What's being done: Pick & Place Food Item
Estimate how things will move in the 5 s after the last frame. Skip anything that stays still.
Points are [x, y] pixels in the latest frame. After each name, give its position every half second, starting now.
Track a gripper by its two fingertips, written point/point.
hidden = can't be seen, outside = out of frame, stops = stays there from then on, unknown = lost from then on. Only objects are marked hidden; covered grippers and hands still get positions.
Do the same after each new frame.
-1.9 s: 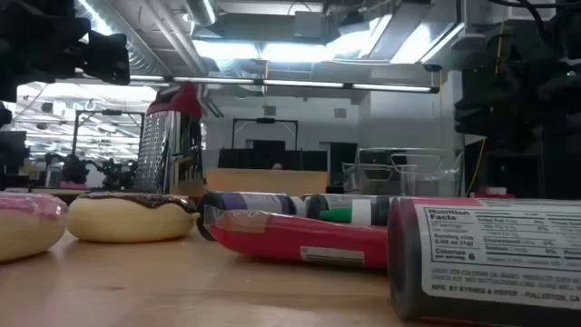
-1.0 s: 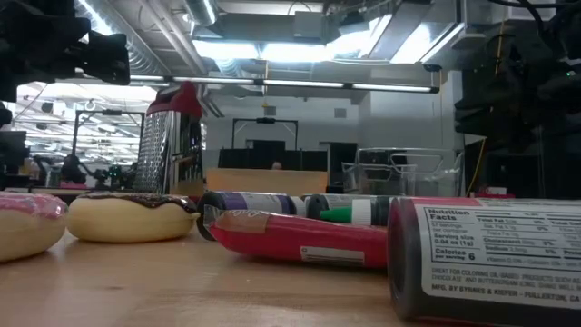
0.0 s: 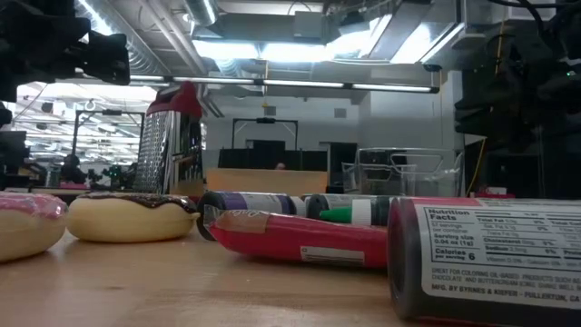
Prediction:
robot's left gripper: [124, 40]/[90, 27] [124, 40]/[90, 27] [124, 40]/[90, 27] [123, 37]/[90, 28] outside outside outside [137, 5]/outside [171, 78]/[161, 64] [196, 75]/[188, 65] [212, 65]/[204, 56]
robot's right gripper: [459, 100]/[460, 122] [458, 106]/[458, 121] [457, 101]/[455, 110] [454, 64]/[450, 80] [464, 29]/[452, 53] [462, 27]/[452, 51] [462, 27]/[452, 51] [458, 35]/[450, 56] [446, 54]/[438, 79] [429, 32]/[418, 57] [425, 38]/[413, 66]

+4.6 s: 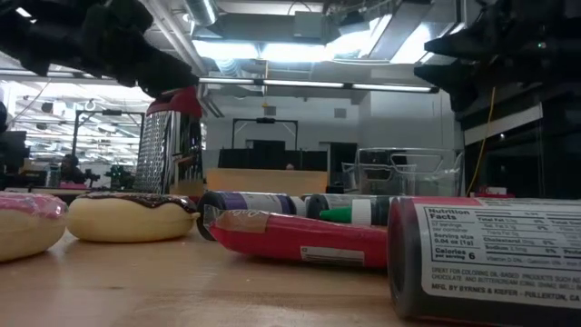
chocolate-frosted donut: [132, 217] [132, 217] [132, 217] [132, 217] [132, 217] [131, 216] [131, 215] [131, 215] [131, 217] [131, 217] [176, 174]
robot's left gripper: [200, 81]/[192, 72] [213, 67]/[205, 59] [211, 64]/[202, 54] [204, 71]/[192, 63] [186, 119]/[163, 112] [188, 169]/[158, 162] [168, 195]/[137, 194] [160, 192]/[129, 184] [170, 198]/[147, 191] [163, 228]/[141, 224] [210, 181]/[208, 180]
robot's right gripper: [425, 38]/[415, 64] [428, 39]/[414, 70] [405, 2]/[389, 38] [330, 4]/[324, 35] outside/[313, 5] outside/[313, 7] outside/[314, 13] outside/[314, 12] stops

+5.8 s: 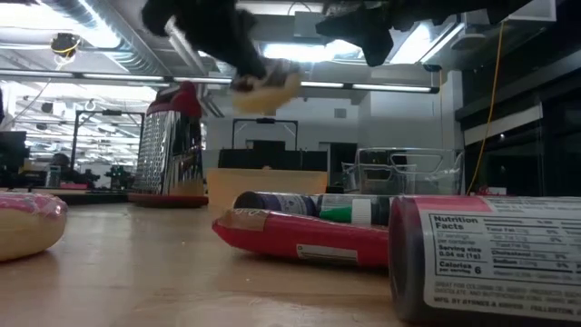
chocolate-frosted donut: [266, 88] [292, 40] [290, 36] [295, 32] [299, 27] [320, 40] [344, 57] [437, 52] [520, 40] hidden hidden
robot's left gripper: [267, 74]/[266, 74] [293, 32]/[292, 32] [286, 25]/[285, 25] [289, 23]/[289, 24] [297, 14]/[297, 15] [296, 13]/[295, 15] [279, 9]/[276, 18] [280, 8]/[278, 17] [285, 14]/[283, 23] [294, 18]/[292, 25] [294, 18]/[291, 25]
robot's right gripper: outside/[317, 18] outside/[314, 13] outside/[315, 19] outside/[314, 18] outside/[314, 21] [315, 5]/[315, 8] [335, 28]/[335, 30] [441, 40]/[441, 42] outside outside outside

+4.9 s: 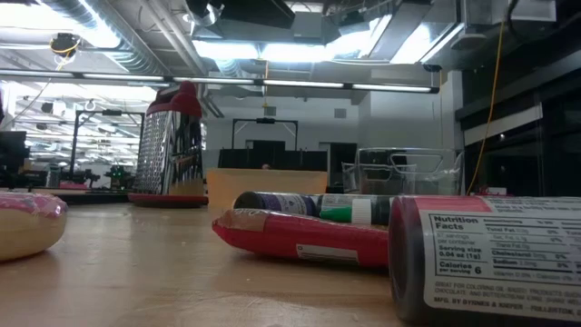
blue-frosted donut: [262, 208] [262, 208] [262, 208] [262, 208] [262, 208] [262, 208] [262, 208] [261, 208] [299, 183] [398, 119] [496, 55]
robot's left gripper: [294, 18]/[291, 25] [295, 18]/[292, 24] [294, 20]/[291, 25] [285, 50]/[281, 47] [242, 77]/[238, 69] [194, 89]/[192, 82] [191, 90]/[191, 84] [191, 91]/[191, 84] [189, 96]/[189, 91] stops
robot's right gripper: outside outside outside outside/[430, 14] [334, 21]/[342, 40] [261, 104]/[271, 117] [249, 183]/[260, 192] [246, 191]/[257, 198] [246, 197]/[247, 198] [277, 90]/[277, 90] [470, 22]/[470, 22]

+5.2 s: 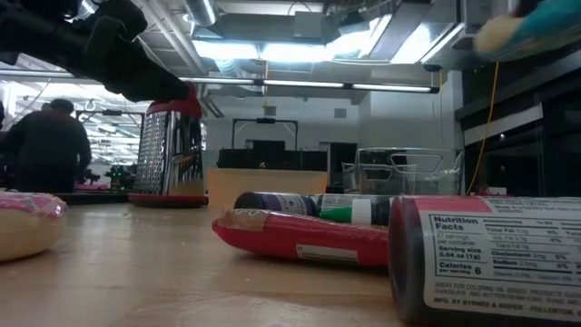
robot's left gripper: [190, 96]/[188, 90] [191, 93]/[190, 89] [192, 97]/[190, 93] [191, 97]/[190, 93] [191, 98]/[190, 93] [192, 96]/[190, 92] [193, 89]/[189, 83] [163, 108]/[147, 93] [102, 134]/[71, 111] [110, 143]/[82, 129] [108, 142]/[78, 129]
robot's right gripper: [537, 4]/[537, 4] outside outside outside outside outside [560, 70]/[579, 78] [404, 18]/[419, 29] outside/[281, 15] [123, 113]/[155, 143] [17, 169]/[71, 199]

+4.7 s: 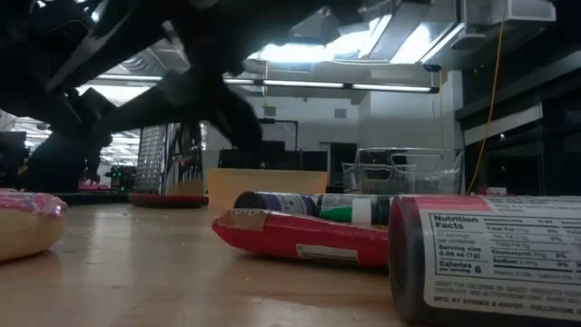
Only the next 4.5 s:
pink-frosted donut: [11, 226] [13, 227] [32, 170] [108, 113] [414, 55] [558, 92] hidden hidden hidden hidden
robot's left gripper: [107, 143]/[78, 128] [107, 142]/[76, 129] [108, 142]/[78, 129] [127, 138]/[102, 131] [132, 129]/[107, 122] [130, 127]/[103, 118] [125, 127]/[96, 117] [122, 128]/[93, 116] [118, 128]/[87, 115] [117, 129]/[87, 116]
robot's right gripper: [52, 75]/[94, 115] [13, 197]/[69, 223] [38, 207]/[43, 210] [161, 51]/[162, 52] outside outside outside outside outside outside

